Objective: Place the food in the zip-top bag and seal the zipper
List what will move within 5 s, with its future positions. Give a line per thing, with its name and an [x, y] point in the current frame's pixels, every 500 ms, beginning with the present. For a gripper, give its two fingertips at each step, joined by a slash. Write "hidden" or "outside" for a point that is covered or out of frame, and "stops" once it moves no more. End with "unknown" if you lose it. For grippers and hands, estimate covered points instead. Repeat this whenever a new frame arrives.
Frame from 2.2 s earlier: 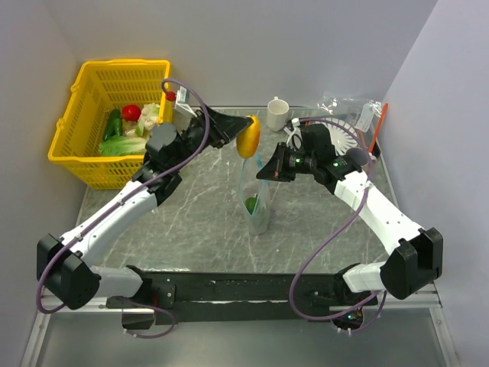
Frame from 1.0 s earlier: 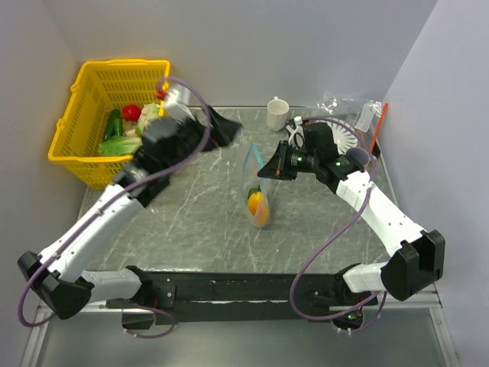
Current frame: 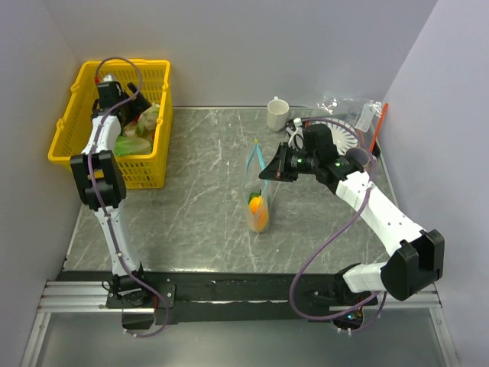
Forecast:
clear zip-top bag: [257, 192] [258, 193] [258, 194] [258, 194] [258, 194] [258, 194] [258, 194] [259, 195] [265, 196] [272, 196] [275, 192]
yellow-orange mango: [259, 213] [260, 214] [260, 215] [260, 215] [260, 215] [260, 215] [262, 214] [261, 215] [270, 214] [280, 211] [285, 200]
white cauliflower with green leaves: [149, 119] [144, 107] [129, 87] [177, 109] [236, 138] [260, 162] [254, 178] [255, 176] [257, 182] [259, 190] [260, 193]
dark green avocado: [256, 203] [257, 202] [257, 202] [257, 202] [257, 202] [257, 202] [259, 201] [260, 200] [269, 200] [280, 199] [282, 192]
robot's left gripper: [133, 118]/[150, 105] [147, 110]/[147, 110] [126, 81]/[126, 81] [152, 77]/[152, 77] [230, 120]/[230, 120] [256, 144]/[256, 144] [251, 169]/[251, 169] [252, 163]/[252, 163] [258, 164]/[258, 164] [255, 180]/[255, 180] [254, 175]/[275, 178]
robot's right gripper: [261, 176]/[261, 176] [262, 177]/[262, 177] [262, 180]/[262, 180] [261, 181]/[261, 181] [261, 180]/[261, 180] [261, 179]/[261, 179] [263, 177]/[263, 177] [266, 177]/[266, 177] [274, 180]/[274, 180] [273, 170]/[273, 170] [270, 170]/[270, 170]

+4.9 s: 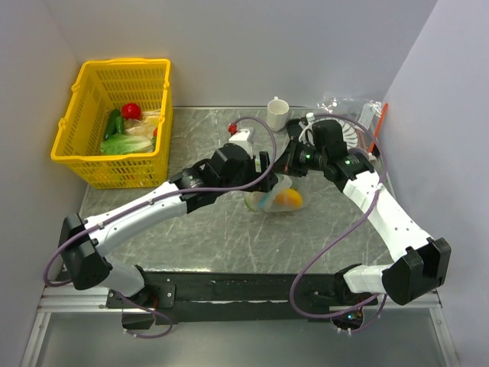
clear zip-top bag: [275, 192] [274, 195] [272, 198] [278, 201] [275, 208] [274, 206] [274, 203] [274, 203] [276, 203] [274, 203] [270, 190]
yellow-orange mango: [286, 199] [282, 206] [277, 213] [281, 218] [265, 226] [268, 226] [267, 221] [268, 223] [272, 223] [268, 224] [266, 209]
white cauliflower with green leaves: [261, 193] [259, 192] [258, 191] [269, 194] [270, 197] [267, 193] [266, 190] [265, 191] [268, 192] [269, 193] [268, 182]
dark green avocado: [282, 191] [284, 196] [286, 200] [294, 207] [283, 219] [285, 218] [283, 212] [284, 213] [286, 212] [281, 214] hidden
robot's left gripper: [255, 177]/[276, 179] [219, 174]/[234, 173] [233, 193]/[233, 193] [264, 189]/[264, 189] [277, 192]/[277, 192] [244, 169]/[253, 169] [242, 189]/[253, 199] [248, 192]/[254, 202] [258, 203]/[259, 205] [264, 204]/[264, 204] [266, 183]/[266, 183]

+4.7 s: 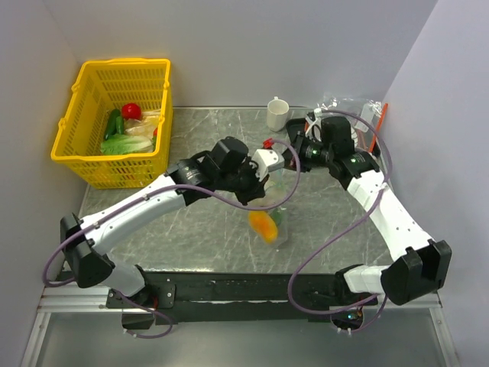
clear zip-top bag: [271, 203] [269, 178] [270, 205] [270, 201] [268, 199] [267, 201] [270, 201] [263, 188] [284, 189] [261, 203] [259, 192]
yellow-orange mango: [263, 226] [269, 193] [269, 229] [267, 222] [263, 220] [264, 224] [267, 224] [255, 201] [294, 206] [274, 220] [261, 210]
white cauliflower with green leaves: [270, 194] [267, 172] [268, 195] [269, 192] [270, 193] [268, 196] [269, 197] [265, 185] [286, 186] [259, 200] [259, 188]
dark green avocado: [274, 217] hidden [275, 228] [276, 213] [275, 212] [275, 216] [279, 215] [267, 193] [299, 194] [278, 206] [260, 195]
robot's left gripper: [265, 195]/[265, 195] [265, 191]/[265, 191] [267, 179]/[267, 179] [254, 182]/[271, 203] [241, 171]/[254, 180] [250, 173]/[262, 182] [261, 176]/[261, 176] [267, 153]/[267, 153] [271, 168]/[271, 168] [243, 184]/[243, 184] [238, 172]/[238, 172]
robot's right gripper: [274, 163]/[274, 163] [265, 150]/[265, 150] [267, 167]/[267, 167] [275, 171]/[275, 171] [274, 172]/[274, 172] [273, 173]/[273, 173] [273, 174]/[273, 174] [277, 175]/[277, 175] [290, 157]/[290, 157] [258, 180]/[270, 180] [256, 153]/[265, 152]

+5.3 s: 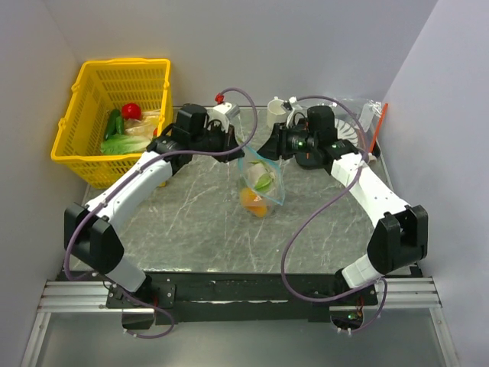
clear zip-top bag: [261, 182] [254, 184] [250, 178] [252, 195] [246, 204] [243, 211] [243, 216] [247, 220] [243, 217] [241, 206] [240, 198]
yellow-orange mango: [253, 202] [242, 195] [231, 184] [237, 207] [227, 218] [224, 221] [226, 220] [229, 222] [231, 219] [237, 205] [239, 194]
white cauliflower with green leaves: [261, 178] [257, 180] [253, 175] [254, 196] [249, 204] [246, 210] [247, 216] [250, 220] [249, 217] [248, 210] [247, 206]
dark green avocado: [248, 186] [236, 178] [223, 164] [241, 189] [224, 194] [223, 196] [230, 198] [238, 200] [251, 197] [262, 191] [265, 188]
robot's left gripper: [244, 154]/[244, 154] [249, 152]/[249, 152] [251, 153]/[251, 153] [247, 162]/[247, 162] [240, 172]/[240, 172] [236, 180]/[236, 180] [243, 184]/[243, 184] [245, 186]/[245, 186] [246, 186]/[245, 187] [236, 160]/[236, 185] [230, 136]/[239, 155]
robot's right gripper: [256, 154]/[262, 153] [255, 161]/[261, 157] [272, 141]/[280, 135] [277, 144]/[283, 136] [268, 160]/[271, 147] [257, 172]/[257, 149] [252, 174]/[245, 145] [253, 175]/[247, 159] [252, 171]/[252, 171] [252, 166]/[252, 166] [246, 164]/[246, 164]

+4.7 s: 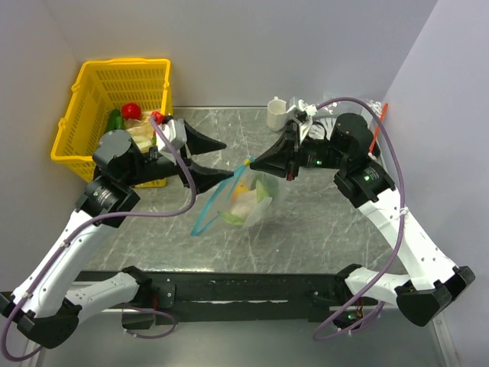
clear zip-top bag: [241, 199] [240, 197] [240, 196] [239, 197] [241, 196] [242, 191] [253, 181] [279, 159] [280, 161] [260, 182] [253, 197]
yellow-orange mango: [240, 194] [238, 194] [239, 190] [237, 195] [239, 192] [241, 188] [250, 182] [271, 167] [273, 169] [247, 187] [240, 192]
white cauliflower with green leaves: [248, 205] [247, 206] [246, 203] [245, 206] [247, 204] [248, 199] [257, 190] [282, 171] [283, 173] [260, 194] [254, 204]
dark green avocado: [266, 187] [264, 189] [265, 185] [264, 189] [265, 185] [266, 181] [274, 174] [294, 157] [294, 162] [274, 187] [270, 198]
robot's left gripper: [226, 146]/[233, 171] [232, 138]/[241, 155] [242, 149]/[246, 161] [245, 158]/[246, 163] [245, 162]/[245, 162] [244, 163]/[244, 163] [240, 175]/[240, 175] [239, 185]/[239, 185] [231, 177]/[231, 177] [213, 176]/[213, 176] [207, 168]/[223, 175]
robot's right gripper: [250, 164]/[250, 164] [246, 164]/[246, 164] [245, 164]/[245, 164] [245, 164]/[245, 164] [245, 164]/[245, 164] [249, 157]/[249, 157] [263, 142]/[263, 142] [301, 117]/[301, 117] [306, 125]/[306, 125] [288, 165]/[291, 166] [284, 161]/[301, 165]

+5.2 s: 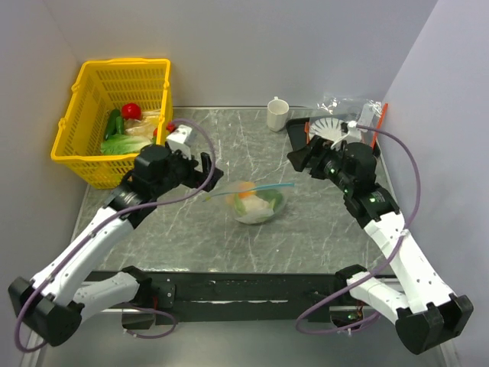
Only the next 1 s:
robot's left gripper: [199, 163]/[222, 172] [171, 170]/[196, 174] [163, 177]/[188, 182]
robot's right gripper: [290, 154]/[309, 160] [316, 158]/[338, 168] [316, 166]/[339, 176]

